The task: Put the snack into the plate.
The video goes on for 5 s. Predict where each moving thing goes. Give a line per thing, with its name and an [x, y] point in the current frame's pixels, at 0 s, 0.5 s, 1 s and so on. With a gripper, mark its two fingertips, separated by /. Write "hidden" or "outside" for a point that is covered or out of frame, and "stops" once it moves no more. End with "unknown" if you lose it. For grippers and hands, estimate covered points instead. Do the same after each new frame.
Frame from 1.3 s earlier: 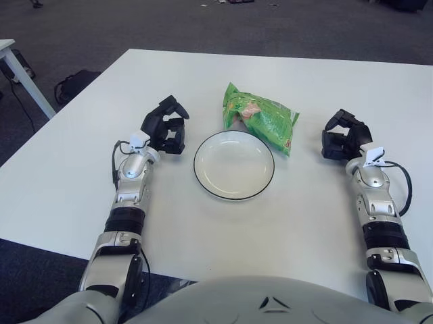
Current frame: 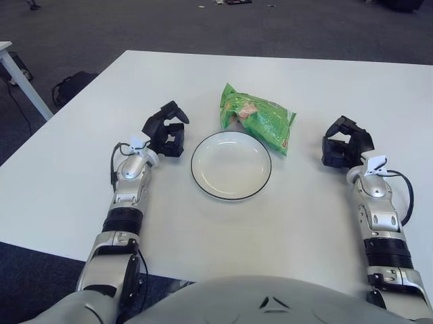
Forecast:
green bag of chips: [258, 119] [260, 119] [263, 119] [265, 119] [265, 119] [265, 119] [265, 119] [263, 119] [260, 117] [258, 116] [269, 116]
left gripper: [183, 128]/[188, 123] [185, 127]/[190, 122] [187, 126]/[192, 122] [189, 126]/[194, 121] [189, 125]/[194, 120] [190, 125]/[196, 120] [191, 125]/[197, 120] [193, 125]/[198, 120] stops
right gripper: [323, 138]/[326, 136] [321, 131]/[325, 128] [318, 124]/[323, 121] [315, 117]/[322, 113] [302, 102]/[311, 95] [284, 100]/[293, 88] [265, 108]/[271, 86] [253, 119]/[250, 86] [244, 116]/[241, 78] [242, 118]/[240, 82] [254, 120]/[252, 85]

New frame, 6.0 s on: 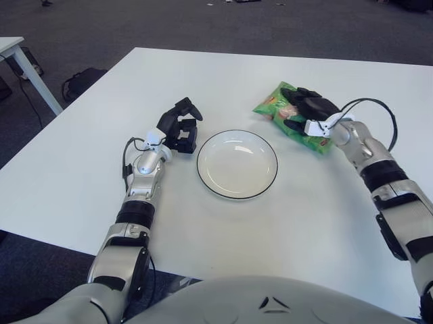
green bag of chips: [297, 118] [306, 124] [315, 129] [320, 131] [319, 129] [319, 128] [319, 127] [319, 126] [320, 126] [321, 125] [322, 122]
right gripper: [284, 122]/[281, 90] [294, 130]/[285, 98] [304, 138]/[290, 105] [308, 141]/[293, 107] [305, 136]/[298, 88] [302, 143]/[294, 91] [300, 147]/[296, 98] [300, 147]/[303, 102] [303, 141]/[317, 100] [306, 136]/[326, 100] [311, 133]/[328, 102]

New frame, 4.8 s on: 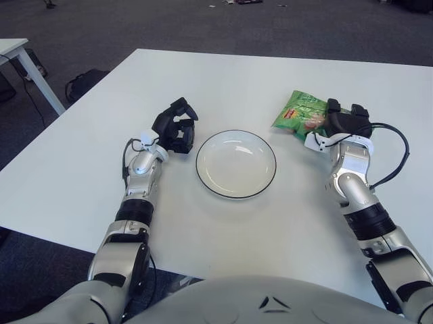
green bag of chips: [322, 124] [323, 121] [320, 113] [321, 113] [314, 111] [305, 109] [289, 104] [267, 111] [250, 130] [242, 151] [234, 173]
right gripper: [310, 134]/[329, 101] [313, 131]/[327, 102] [309, 124]/[323, 99] [311, 123]/[326, 96] [306, 120]/[318, 92] [299, 118]/[308, 88] [287, 116]/[291, 82] [273, 121]/[267, 84] [264, 139]/[245, 104] [262, 163]/[232, 130] [259, 188]/[219, 157]

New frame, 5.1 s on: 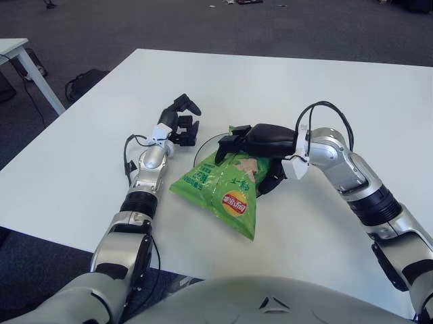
left gripper: [198, 121]/[200, 115] [196, 119]/[198, 112] [197, 120]/[200, 114] [198, 123]/[201, 117] [198, 125]/[201, 120] [196, 125]/[199, 120] [194, 124]/[197, 121] [192, 123]/[195, 119] [190, 122]/[194, 118] stops
right gripper: [258, 192]/[216, 162] [265, 194]/[208, 150] [274, 185]/[216, 141] [288, 166]/[228, 124] [325, 136]/[265, 84] [322, 122]/[285, 78] [318, 109]/[306, 73] [317, 116]/[317, 89] [317, 127]/[326, 110] [315, 135]/[326, 120] [312, 139]/[321, 122]

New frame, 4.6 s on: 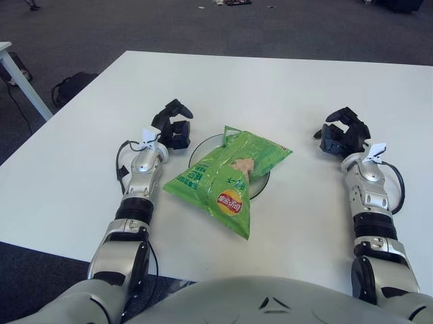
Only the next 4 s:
right gripper: [314, 136]/[326, 121] [311, 140]/[319, 122] [311, 136]/[317, 115] [305, 127]/[309, 116] [305, 124]/[308, 116] [305, 120]/[308, 115] [304, 118]/[307, 115] [301, 119]/[304, 116] [299, 120]/[302, 117]

